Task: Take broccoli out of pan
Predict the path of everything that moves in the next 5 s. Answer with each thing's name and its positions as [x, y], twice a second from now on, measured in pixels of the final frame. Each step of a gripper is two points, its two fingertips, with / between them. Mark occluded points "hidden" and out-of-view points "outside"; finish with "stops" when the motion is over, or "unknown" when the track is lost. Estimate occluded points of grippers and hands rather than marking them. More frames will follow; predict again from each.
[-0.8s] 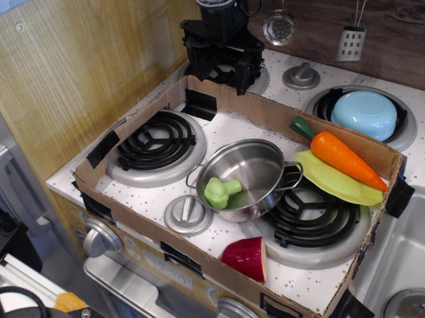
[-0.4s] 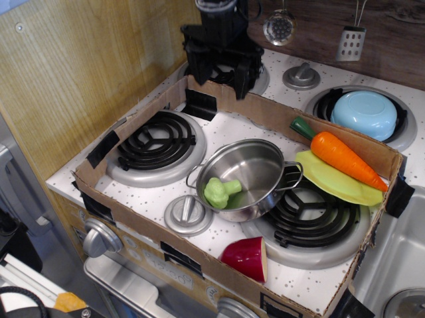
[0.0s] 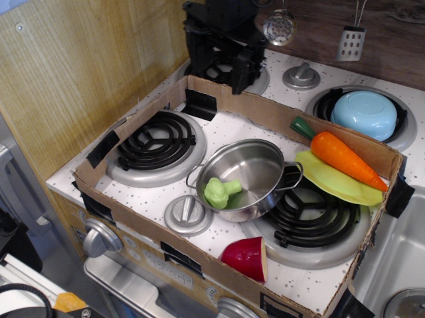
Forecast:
green toy broccoli: [220, 192] [220, 192] [220, 192] [220, 192] [220, 192] [220, 193] [220, 194] [221, 198] [217, 182] [181, 138] [150, 113]
black robot gripper: [198, 74]/[236, 93] [210, 92]/[243, 120] [214, 119]/[242, 149] [218, 147]/[241, 179] [219, 166]/[240, 199] [216, 175]/[237, 204] [214, 183]/[234, 209] [216, 191]/[233, 213] [216, 181]/[229, 199] [180, 139]/[192, 155] [150, 113]/[160, 129]

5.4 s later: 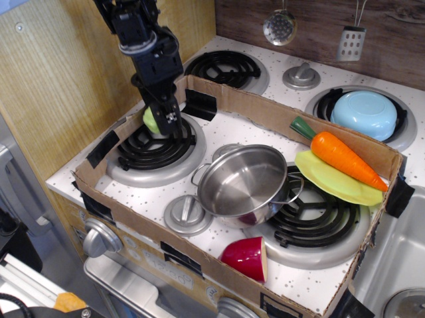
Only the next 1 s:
green toy broccoli: [157, 119] [158, 132] [157, 133]
black robot gripper: [157, 120]/[167, 134] [158, 128]/[169, 144] [158, 73]/[176, 99]

